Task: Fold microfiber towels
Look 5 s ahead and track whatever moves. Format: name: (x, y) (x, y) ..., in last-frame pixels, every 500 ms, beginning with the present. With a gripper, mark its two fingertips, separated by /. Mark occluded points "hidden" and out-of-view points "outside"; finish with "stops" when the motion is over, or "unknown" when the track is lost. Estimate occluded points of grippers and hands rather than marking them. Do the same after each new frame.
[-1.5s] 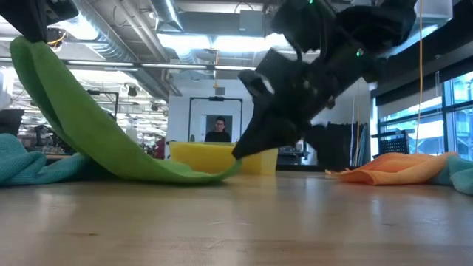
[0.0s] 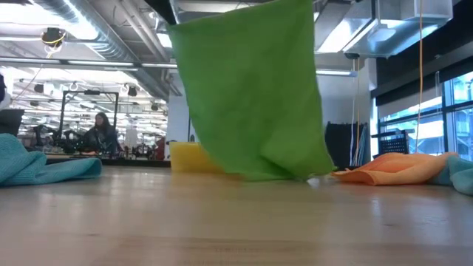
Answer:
green microfiber towel: (253, 92) (244, 90) (236, 87) (227, 86) (219, 89) (210, 91) (196, 99) (177, 111) (159, 122) (128, 154) (103, 180)
robot's left gripper: (173, 26)/(173, 26) (176, 14)/(176, 14) outside outside outside outside outside outside (162, 3)/(162, 3) outside outside
robot's right gripper: outside outside outside outside outside outside outside outside (276, 32)/(274, 35) (256, 61)/(248, 65) (220, 111)/(213, 111)

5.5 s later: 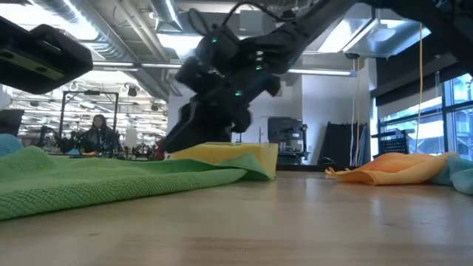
green microfiber towel: (103, 180) (105, 180) (126, 173) (148, 167) (181, 154) (233, 165) (218, 177) stops
robot's left gripper: outside outside outside outside (40, 154)/(40, 154) (138, 152)/(138, 152) (136, 152)/(136, 152) (137, 152)/(137, 152) (133, 154)/(133, 154) stops
robot's right gripper: (168, 147)/(162, 146) (163, 169)/(161, 166) (170, 170)/(170, 170) (205, 133)/(205, 133) (245, 82)/(245, 82) (321, 122)/(321, 121) (296, 128)/(296, 124) (303, 115)/(288, 111) (274, 175)/(260, 161) (272, 180)/(260, 161) (260, 166)/(252, 149)

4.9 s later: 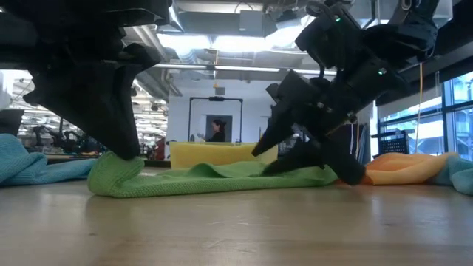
green microfiber towel: (214, 177) (214, 177) (212, 177) (211, 177) (192, 178) (186, 178) (185, 178) (186, 179) (189, 180) stops
robot's left gripper: (131, 156)/(131, 156) (131, 156)/(131, 156) (131, 156)/(131, 156) (131, 156)/(131, 156) (128, 158)/(128, 158) (149, 143)/(143, 147) (60, 136)/(31, 143) (46, 173)/(32, 169) (84, 183)/(73, 176) (97, 188)/(89, 186) (93, 196)/(90, 196)
robot's right gripper: (265, 172)/(254, 154) (265, 180)/(253, 166) (252, 168)/(246, 158) (255, 174)/(249, 164) (235, 180)/(228, 171) (241, 177)/(241, 176) (243, 179)/(242, 178) (243, 179)/(242, 178) (243, 179)/(242, 178) (243, 180)/(239, 175) (242, 179)/(235, 171)

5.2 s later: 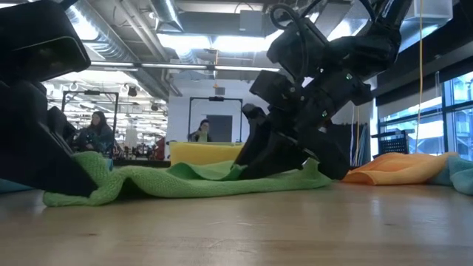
green microfiber towel: (191, 180) (191, 180) (191, 180) (191, 180) (206, 149) (221, 117) (236, 85) (230, 89) (225, 99) (229, 131) (233, 157)
robot's left gripper: (86, 200)/(86, 200) (78, 206)/(78, 206) (76, 208)/(76, 208) (74, 211)/(74, 211) (84, 119)/(84, 119) (157, 21)/(157, 21) outside outside (113, 4)/(113, 4) (50, 65)/(50, 65) (124, 139)/(124, 139)
robot's right gripper: (242, 178)/(234, 170) (242, 173)/(232, 165) (244, 175)/(228, 162) (234, 169)/(231, 166) (239, 83)/(239, 83) (270, 11)/(270, 11) outside (285, 3)/(285, 3) (319, 10)/(319, 10) (372, 97)/(372, 97) (324, 130)/(324, 130)

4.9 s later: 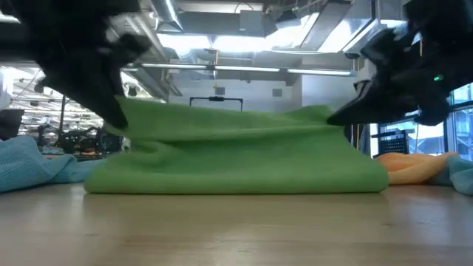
green microfiber towel: (234, 154) (231, 166) (229, 173) (229, 173) (230, 173) (232, 171) (236, 170) (241, 179) stops
robot's left gripper: (122, 127)/(122, 127) (125, 159)/(125, 159) (142, 154)/(141, 156) (148, 150)/(144, 156) (139, 157)/(138, 158) (149, 148)/(149, 148) (150, 151)/(150, 151) (154, 139)/(153, 145) (167, 118)/(164, 120) outside (118, 110)/(112, 111)
robot's right gripper: (328, 123)/(328, 123) (312, 151)/(312, 151) (299, 172)/(299, 172) (299, 165)/(299, 165) (298, 158)/(298, 158) (299, 147)/(299, 147) (304, 157)/(304, 156) (299, 143)/(303, 139) (309, 116)/(303, 117) (313, 121)/(308, 121) (307, 108)/(302, 109)

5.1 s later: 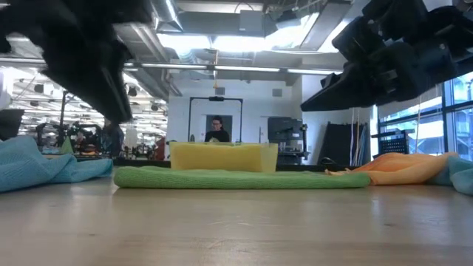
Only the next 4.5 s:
green microfiber towel: (241, 179) (241, 179) (241, 179) (243, 179) (243, 173) (240, 163) (238, 160) (237, 160) (234, 156) (232, 156)
robot's left gripper: (128, 123)/(122, 125) (155, 146)/(144, 151) (138, 176)/(120, 190) (139, 177)/(123, 191) (160, 167)/(160, 167) (219, 121)/(219, 121) (219, 119)/(219, 119) (216, 118)/(216, 118) (221, 100)/(221, 100) (208, 108)/(208, 108)
robot's right gripper: (308, 106)/(302, 107) (308, 105)/(302, 107) (306, 99)/(300, 101) (300, 83)/(293, 84) (293, 102)/(279, 99) (241, 125)/(235, 117) (214, 132)/(217, 124) (218, 132)/(215, 122) (214, 132)/(211, 119) (209, 126)/(208, 114)

